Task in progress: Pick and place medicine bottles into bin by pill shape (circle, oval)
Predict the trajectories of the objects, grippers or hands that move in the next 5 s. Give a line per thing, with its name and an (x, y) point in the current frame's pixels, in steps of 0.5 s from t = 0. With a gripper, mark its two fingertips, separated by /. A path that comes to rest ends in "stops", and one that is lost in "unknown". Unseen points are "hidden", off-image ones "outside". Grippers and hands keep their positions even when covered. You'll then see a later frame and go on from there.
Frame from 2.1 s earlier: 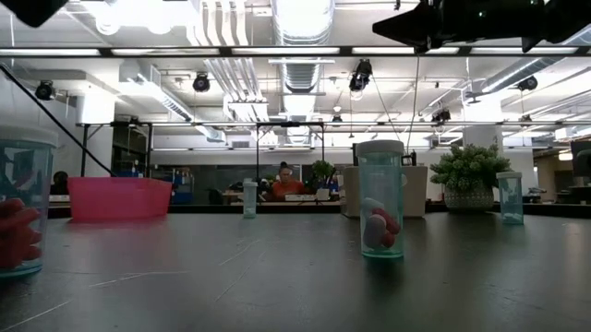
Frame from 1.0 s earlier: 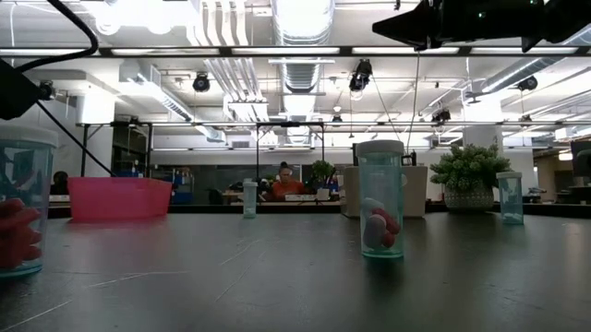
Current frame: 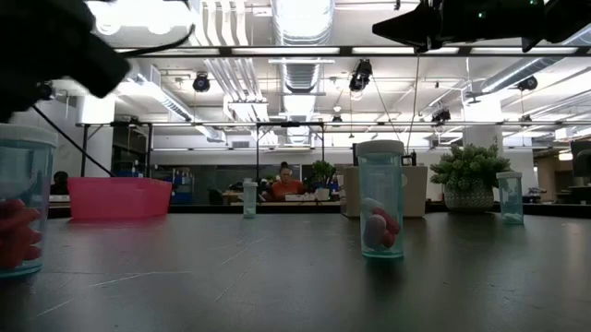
left gripper: outside outside outside (231, 185)/(235, 182) (230, 126)/(232, 122) (228, 66)/(229, 63) (227, 6)/(226, 4) (213, 5)/(212, 2) (199, 3)/(197, 1) (186, 1)/(183, 0) (186, 1)/(183, 0)
right gripper: (372, 28)/(375, 32) (372, 29)/(375, 33) (372, 31)/(375, 35) (372, 32)/(375, 36) (350, 41)/(353, 45) (328, 49)/(331, 53) (306, 57)/(308, 62) (279, 96)/(283, 100) (253, 135)/(257, 138) (226, 173)/(232, 176) (222, 185)/(230, 185)

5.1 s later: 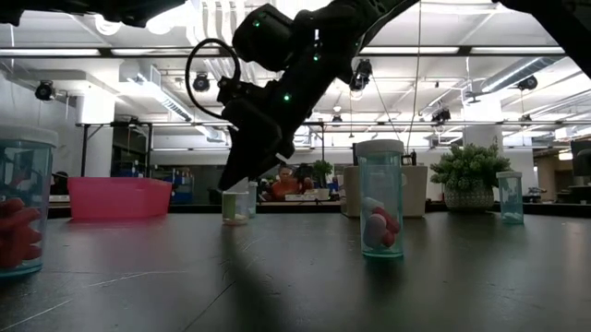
clear pill bottle with green label: (235, 200) (235, 200) (271, 178) (307, 156) (343, 135) hidden hidden hidden hidden hidden hidden
left gripper: (186, 1)/(183, 0) (186, 1)/(183, 0) (186, 1)/(183, 0) (186, 1)/(183, 0) (186, 1)/(183, 0) (189, 2)/(187, 1) (193, 2)/(190, 1) (194, 2)/(192, 1) stops
right gripper: (221, 189)/(230, 188) (223, 189)/(231, 188) (261, 168)/(269, 167) (298, 147)/(308, 146) (335, 125)/(346, 125) (362, 161)/(373, 161) (368, 180)/(379, 180) (367, 186)/(378, 186) (365, 189)/(379, 189) (364, 183)/(381, 183) (364, 162)/(376, 161)

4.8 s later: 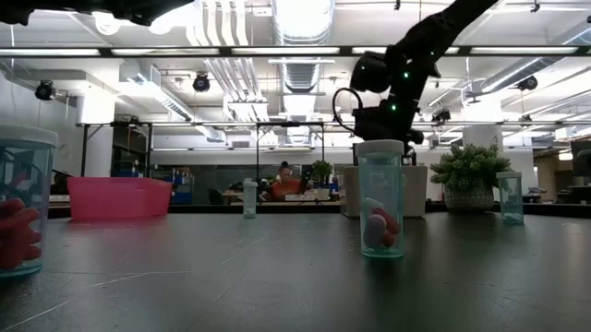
left gripper: (195, 2)/(192, 1) (201, 6)/(199, 5) (208, 11)/(207, 8) (240, 77)/(243, 66) (243, 110)/(251, 102) (246, 142)/(259, 137) (249, 165)/(263, 163) (247, 167)/(263, 164) (247, 174)/(263, 171) (244, 186)/(261, 186) (242, 188)/(259, 190)
right gripper: (365, 173)/(381, 173) (362, 145)/(368, 142) (360, 117)/(354, 111) (365, 79)/(363, 74) (377, 71)/(377, 64) (387, 64)/(388, 55) stops

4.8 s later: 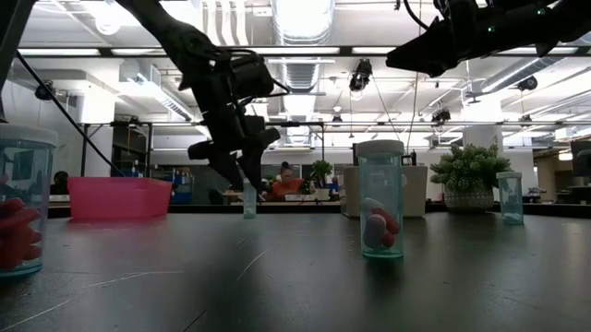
teal bottle with small white pills: (249, 198) (249, 194) (218, 167) (167, 141) (129, 172) hidden hidden hidden hidden hidden hidden
left gripper: (241, 190)/(260, 193) (242, 185)/(258, 186) (212, 159)/(225, 158) (162, 134)/(174, 134) (121, 168)/(139, 169) (119, 188)/(138, 188) (118, 186)/(142, 186) (133, 157)/(153, 156) (174, 112)/(184, 105) (198, 88)/(203, 74) (185, 72)/(190, 58)
right gripper: (387, 64)/(388, 55) (387, 64)/(388, 55) (387, 63)/(387, 55) (386, 63)/(387, 54) (386, 63)/(387, 54) (386, 63)/(387, 54) (386, 63)/(387, 54) (386, 63)/(387, 54) (397, 68)/(385, 46) (448, 81)/(399, 54) (455, 92)/(423, 81)

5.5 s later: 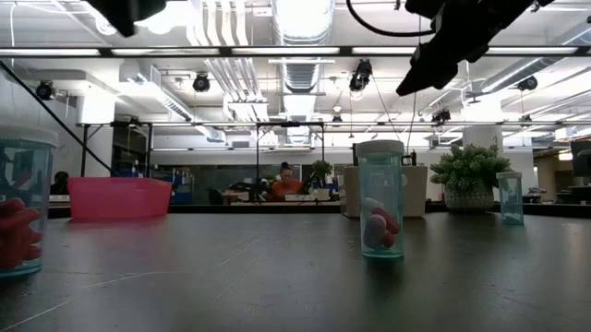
teal bottle with red and white oval pills: (381, 199) (381, 199) (381, 199) (381, 199) (381, 199) (382, 199) (375, 174) (363, 133) (356, 109) hidden hidden
left gripper: (127, 37)/(135, 32) (87, 46)/(85, 37) (50, 61)/(48, 44) (22, 101)/(67, 55) (11, 115)/(75, 59) (9, 94)/(74, 48) (59, 64)/(108, 35) (144, 40)/(164, 24) (195, 27)/(197, 21) stops
right gripper: (400, 95)/(411, 64) (373, 78)/(345, 52) (359, 69)/(301, 52) (392, 94)/(344, 101) (401, 150)/(354, 155) (390, 168)/(354, 169) (380, 156)/(358, 153) (363, 122)/(358, 120) (356, 121)/(362, 119) (361, 168)/(373, 166) (364, 172)/(371, 170)

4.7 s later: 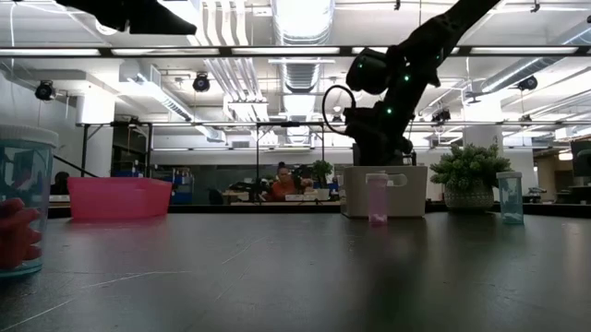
left gripper: (195, 33)/(197, 28) (199, 27)/(201, 21) (206, 26)/(207, 16) (223, 41)/(218, 18) outside outside outside (64, 46)/(100, 57) (84, 42)/(113, 51) (96, 39)/(121, 47) (98, 38)/(123, 46)
right gripper: (363, 186)/(377, 185) (365, 162)/(366, 160) (365, 129)/(357, 125) (358, 72)/(354, 64) (366, 62)/(362, 53) (359, 68)/(364, 50) (422, 87)/(400, 79) (472, 105)/(438, 103) (503, 125)/(481, 119) (522, 150)/(506, 145) (521, 175)/(506, 173)

